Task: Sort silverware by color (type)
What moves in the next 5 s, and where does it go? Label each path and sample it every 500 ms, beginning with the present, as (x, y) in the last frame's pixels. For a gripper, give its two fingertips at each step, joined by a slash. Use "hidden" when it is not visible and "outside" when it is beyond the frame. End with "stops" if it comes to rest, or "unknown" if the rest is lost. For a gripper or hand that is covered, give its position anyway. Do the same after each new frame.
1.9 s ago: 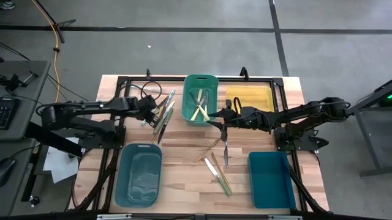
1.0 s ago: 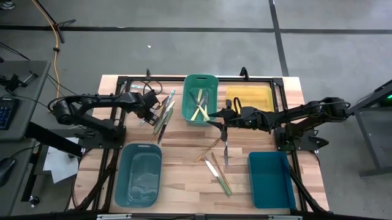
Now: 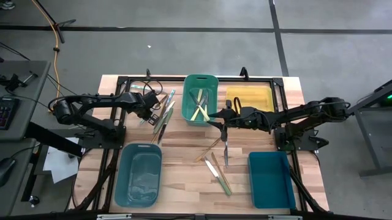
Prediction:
teal patterned-handle knife: (154, 110) (153, 100) (157, 86) (167, 94) (175, 106) (183, 111) (191, 115) (192, 114) (194, 114) (196, 113) (198, 112)
robot's left gripper: (145, 116)/(146, 117) (143, 108)/(144, 108) (150, 91)/(151, 92) (170, 102)/(170, 103) (175, 109)/(175, 111) (184, 115)/(184, 116) (191, 116)/(191, 117) (194, 118)/(194, 120) (198, 120)/(198, 122) (198, 119)/(198, 120) (196, 117)/(196, 121)
robot's right gripper: (207, 122)/(208, 117) (207, 122)/(208, 117) (207, 122)/(208, 117) (207, 122)/(208, 117) (207, 122)/(208, 117) (202, 116)/(203, 111) (194, 117)/(195, 112) (194, 117)/(194, 112) (193, 120)/(194, 115) stops

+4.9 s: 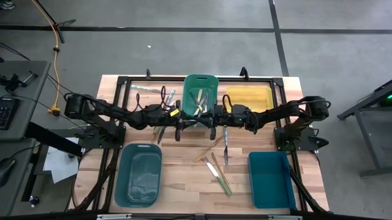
teal patterned-handle knife: (198, 113) (210, 110) (224, 101) (235, 99) (247, 104) stops
robot's left gripper: (197, 118)/(198, 121) (182, 108)/(183, 112) (172, 103)/(173, 107) stops
robot's right gripper: (194, 119)/(194, 118) (206, 114)/(206, 113) (222, 107)/(222, 107) (240, 89)/(241, 88) (249, 105)/(250, 104) (251, 111)/(252, 110) (250, 110)/(252, 107) (243, 103)/(246, 101) (216, 132)/(219, 130) (221, 140)/(224, 138) (224, 131)/(228, 129)

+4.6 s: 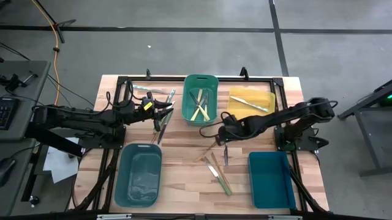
teal patterned-handle knife: (226, 145) (226, 145) (226, 145) (227, 145) (231, 145) (233, 146) (235, 148) (234, 154) (211, 135) (204, 121) (205, 120)
robot's left gripper: (172, 105)/(174, 109) (172, 105)/(174, 109) (172, 105)/(174, 109) (172, 105)/(174, 109) (172, 105)/(174, 109) (172, 105)/(174, 109) (172, 105)/(174, 109) (173, 106)/(174, 110) (173, 110)/(173, 114) (174, 116)/(173, 121) (173, 116)/(173, 121)
robot's right gripper: (224, 135)/(228, 134) (223, 130)/(227, 129) (223, 128)/(226, 127) (223, 130)/(226, 129) (224, 130)/(226, 129) (224, 130)/(226, 130) (224, 131)/(225, 130) (218, 139)/(219, 138) (194, 123)/(195, 122) (194, 113)/(195, 111) (204, 116)/(204, 114)

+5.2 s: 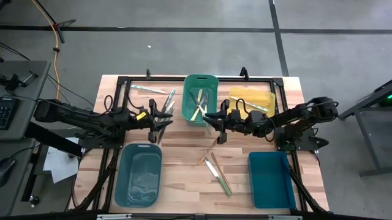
teal patterned-handle knife: (205, 120) (223, 115) (241, 111) (255, 108) (254, 109) (253, 111) stops
robot's right gripper: (203, 117)/(204, 115) (210, 102)/(211, 100) (236, 81)/(237, 81) (243, 96)/(244, 95) (241, 105)/(242, 104) (239, 105)/(242, 102) (238, 95)/(243, 91) (215, 110)/(216, 104) (213, 119)/(214, 112) stops

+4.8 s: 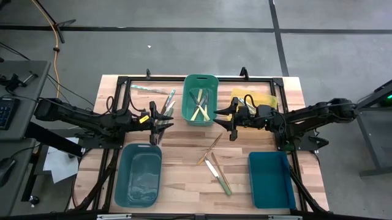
robot's left gripper: (174, 119)/(174, 124) (174, 119)/(174, 124) (172, 111)/(173, 116) (160, 100)/(164, 102) (164, 100)/(167, 103) (162, 101)/(165, 103) (165, 104)/(168, 106) (168, 102)/(171, 104) stops

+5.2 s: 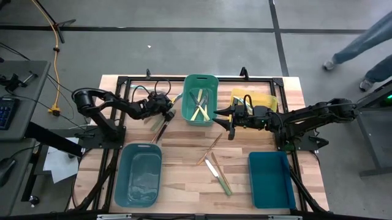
teal patterned-handle knife: (168, 106) (166, 101) (163, 97) (165, 97) (168, 99) (169, 101) (168, 104) (166, 108) (165, 110) (165, 110) (177, 114)
robot's left gripper: (169, 104)/(169, 105) (170, 102)/(170, 102) (164, 96)/(165, 96) (164, 96)/(164, 96) (166, 98)/(167, 99) (172, 104)/(172, 104) (169, 109)/(169, 110) (169, 110)/(169, 111) (168, 109)/(168, 110) (168, 110)/(168, 111) (177, 114)/(178, 115)

